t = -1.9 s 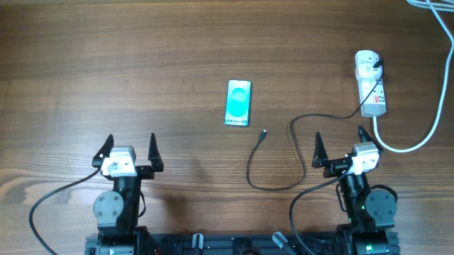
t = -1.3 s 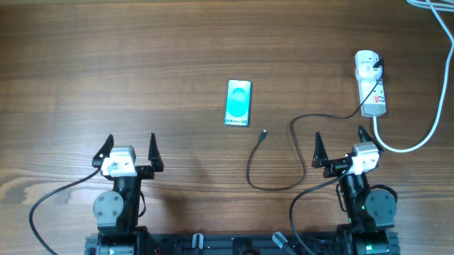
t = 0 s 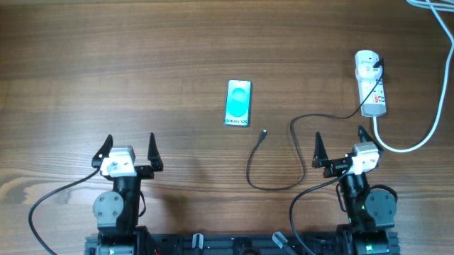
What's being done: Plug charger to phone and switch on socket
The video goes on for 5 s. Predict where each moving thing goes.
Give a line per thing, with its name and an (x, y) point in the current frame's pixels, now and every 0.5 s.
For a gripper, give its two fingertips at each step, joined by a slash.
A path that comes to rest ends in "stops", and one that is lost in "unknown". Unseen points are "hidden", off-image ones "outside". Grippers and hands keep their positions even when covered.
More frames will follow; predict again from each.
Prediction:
robot's left gripper: (112, 136)/(151, 135) (130, 120)/(171, 137) (177, 105)/(205, 100) (204, 87)/(240, 85) (221, 94)/(254, 93) (224, 100)/(255, 100) stops

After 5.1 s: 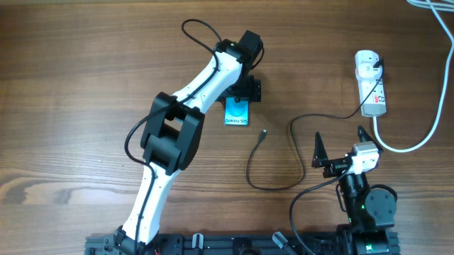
phone with blue screen: (238, 103) (238, 103) (238, 103) (238, 103) (234, 102) (236, 98) (238, 71) (228, 55) (221, 54) stops
robot's left gripper: (222, 99)/(252, 100) (223, 100)/(253, 101) (227, 101)/(250, 102) (228, 101)/(249, 102) (227, 101)/(248, 102) (223, 98)/(246, 94) (240, 79)/(249, 58) (224, 61)/(225, 35) (221, 63)/(222, 36) stops

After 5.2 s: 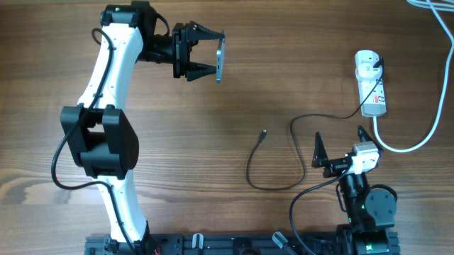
robot's right gripper: (318, 133)/(358, 127) (318, 133)/(358, 127) (318, 133)/(358, 127) (318, 133)/(357, 127) (320, 146)/(315, 134) (285, 81)/(308, 87) (218, 89)/(255, 86) (204, 71)/(236, 73) (209, 67)/(229, 67) (214, 67)/(223, 67) (221, 66)/(222, 67)

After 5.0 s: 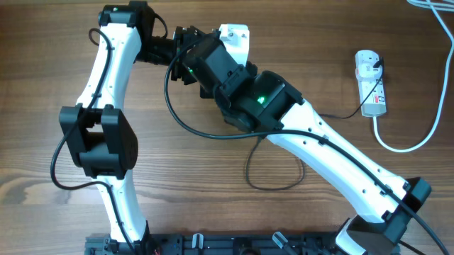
phone with blue screen: hidden hidden hidden hidden hidden hidden hidden (215, 62) (211, 67) (206, 73) (191, 78)
robot's left gripper: (218, 73)/(222, 45) (219, 73)/(221, 35) (220, 67)/(220, 33) (220, 64)/(221, 38) (220, 63)/(221, 40) (223, 62)/(223, 43) (225, 56)/(225, 52) (216, 56)/(217, 55) (210, 68)/(211, 67) (205, 70)/(206, 70) (189, 75)/(190, 75)
robot's right gripper: (221, 66)/(222, 67) (238, 57)/(239, 58) (232, 60)/(232, 62) (229, 62)/(230, 64) (228, 60)/(228, 62) (227, 61)/(228, 63) (227, 58)/(228, 66) (288, 50)/(317, 87) (290, 110)/(329, 132) (275, 112)/(310, 128) (257, 130)/(287, 143)

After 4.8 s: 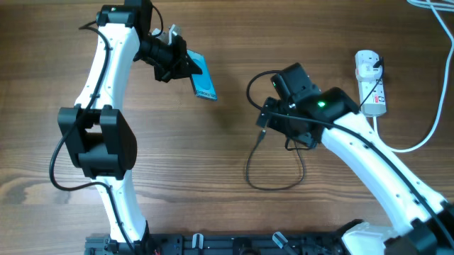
phone with blue screen: (201, 75) (190, 78) stops
robot's left gripper: (200, 73)/(200, 73) (187, 76)/(188, 75) stops
robot's right gripper: (264, 119)/(298, 133) (258, 139)/(273, 146) (255, 140)/(268, 146) (254, 137)/(268, 144) (254, 140)/(267, 147) (256, 141)/(263, 144) stops

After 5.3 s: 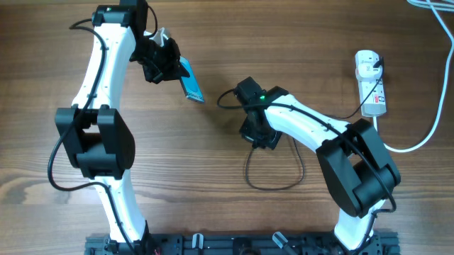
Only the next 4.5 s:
phone with blue screen: (189, 79) (212, 68) (234, 57) (245, 54) (247, 56) (246, 57) (244, 59) (235, 67) (226, 75) (230, 93)
black charger cable: (298, 140) (296, 135) (293, 130) (289, 126) (287, 125) (287, 125) (286, 126) (281, 128) (277, 131) (283, 136)
robot's left gripper: (187, 77)/(188, 76) (198, 60)/(198, 60) (243, 47)/(243, 47) (246, 49)/(246, 49) (248, 53)/(248, 53) (247, 55)/(248, 55) (246, 56)/(247, 56) (242, 58)/(243, 58) (227, 73)/(227, 73) (231, 89)/(231, 89)
robot's right gripper: (256, 142)/(259, 143) (253, 127)/(253, 127) (242, 119)/(242, 119) (243, 113)/(243, 113) (241, 109)/(241, 109) (241, 109)/(242, 109) (240, 107)/(241, 107) (237, 103)/(244, 103) (253, 116)/(288, 123) (267, 117)/(302, 129)

